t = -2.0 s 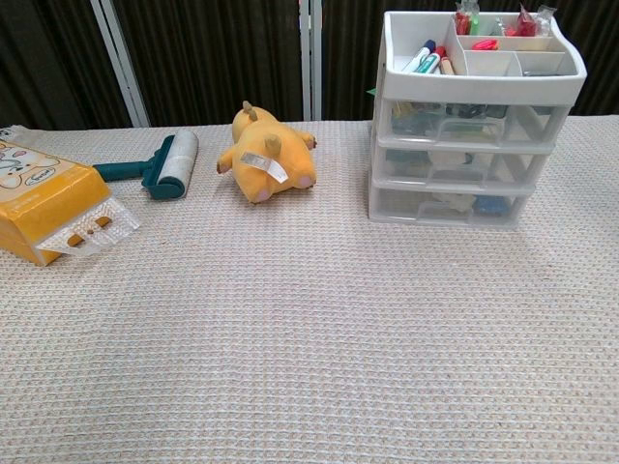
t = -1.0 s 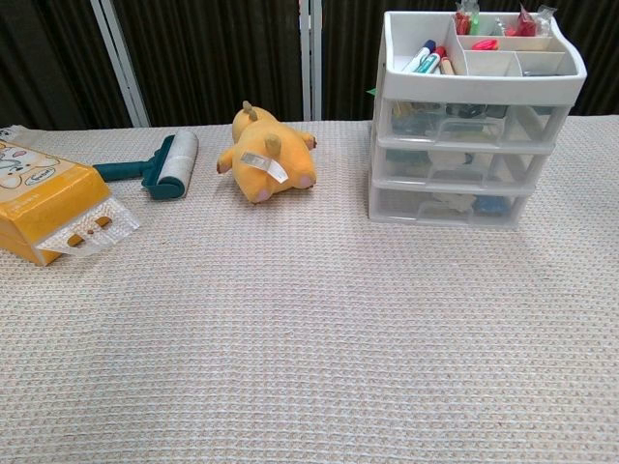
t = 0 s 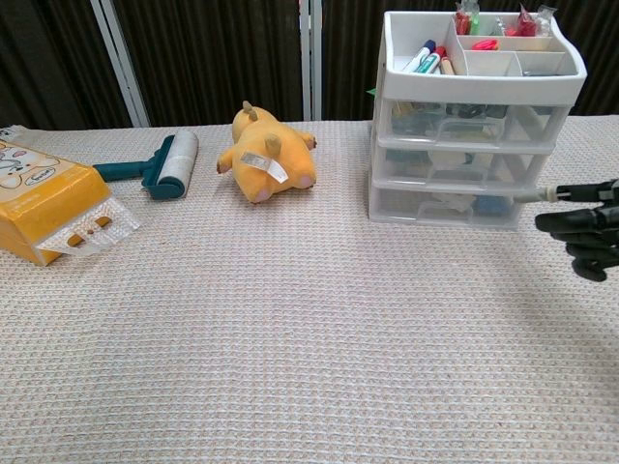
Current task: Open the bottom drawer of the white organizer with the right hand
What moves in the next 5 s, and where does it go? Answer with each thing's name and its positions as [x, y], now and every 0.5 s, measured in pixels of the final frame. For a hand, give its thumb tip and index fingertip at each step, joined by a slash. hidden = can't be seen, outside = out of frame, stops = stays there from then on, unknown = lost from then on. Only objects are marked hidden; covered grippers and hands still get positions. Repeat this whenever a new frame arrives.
clear plastic drawer: [446, 192] [446, 192] [446, 192] [446, 192] [446, 192] [447, 192] [448, 189] [452, 191] [456, 195] [459, 200] [459, 204]
small white box with red label: [455, 200] [455, 200] [455, 200] [455, 200] [455, 200] [455, 199] [457, 196] [461, 197] [465, 202] [467, 206] [468, 209]
blue packet: [491, 204] [491, 204] [491, 204] [491, 204] [491, 204] [492, 203] [494, 199] [499, 201] [502, 205] [503, 208] [503, 210]
black five-fingered robot hand: [537, 222]/[515, 197] [474, 230]/[459, 232] [455, 201]/[439, 220] [457, 199]/[441, 220] [454, 200]/[438, 220] [457, 196]/[442, 216] [461, 190]/[447, 210] [470, 190]/[454, 211] [478, 198]/[460, 217] [480, 204]/[461, 223] [481, 205]/[463, 237]

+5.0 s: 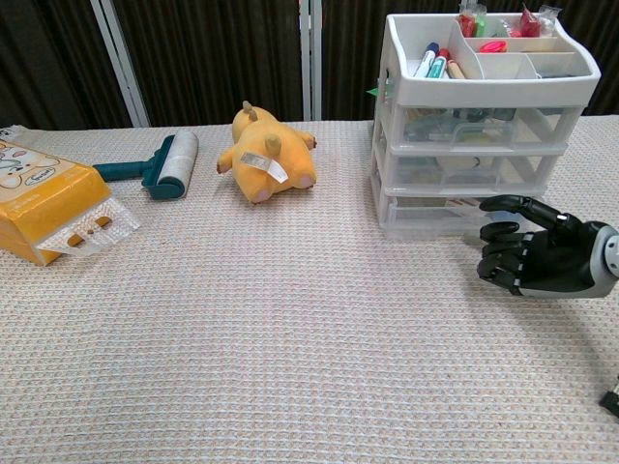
clear plastic drawer: [459, 204] [459, 204] [459, 204] [459, 204] [459, 205] [459, 212] [467, 230] [484, 245] [491, 252] stops
small white box with red label: [468, 209] [468, 209] [468, 209] [468, 209] [468, 209] [470, 216] [479, 237] [495, 250] [501, 258] stops
blue packet: [503, 210] [503, 210] [503, 210] [503, 210] [503, 210] [505, 217] [516, 238] [533, 252] [540, 261] stops
small white ball: hidden hidden hidden hidden hidden hidden [400, 205] [409, 219] [427, 237] [439, 275] [432, 274]
small yellow block: hidden hidden hidden hidden hidden hidden [436, 206] [442, 215] [448, 219] stops
pink binder clip: hidden hidden hidden hidden hidden hidden [511, 221] [522, 228] [527, 234] stops
black five-fingered robot hand: [481, 205]/[463, 237] [497, 213]/[474, 240] [545, 228]/[524, 208] [536, 237]/[520, 199] [511, 245]/[498, 206] [502, 250]/[490, 220] [511, 265]/[500, 245] [534, 280]/[520, 260] [545, 294]/[527, 258] [547, 294]/[534, 222] [549, 255]/[537, 191]

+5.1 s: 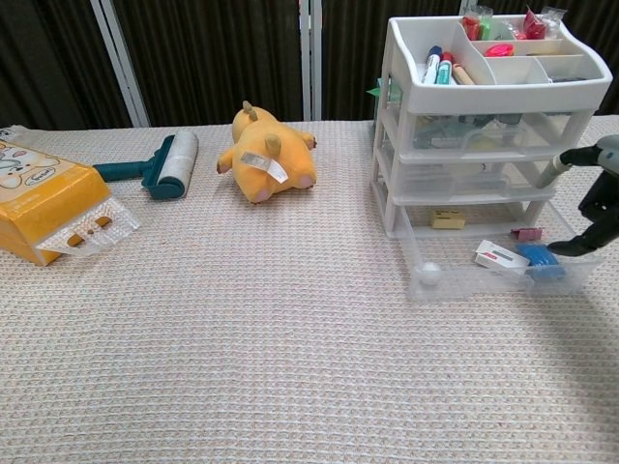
small white box with red label: [501, 258] [501, 258] [501, 258] [501, 258] [501, 258] [502, 258] [500, 258] [498, 257] [493, 255] [491, 242] [512, 212]
black five-fingered robot hand: [549, 247]/[538, 185] [522, 258]/[519, 211] [508, 262]/[512, 219] [499, 265]/[510, 224] [492, 268]/[508, 227] [498, 271]/[514, 236] [499, 272]/[515, 245] [497, 272]/[511, 247] [492, 270]/[505, 246] [494, 257]/[505, 233] [516, 227]/[528, 203]

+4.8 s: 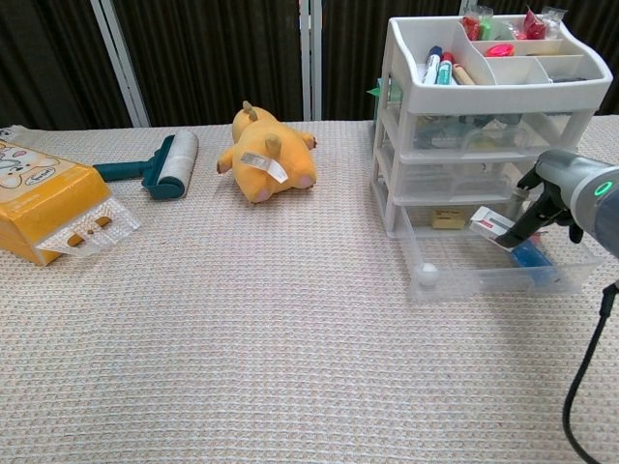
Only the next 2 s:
small white box with red label: [494, 227] [540, 190] hidden hidden hidden
black five-fingered robot hand: [497, 241]/[510, 218] [545, 206]/[555, 181] outside outside outside

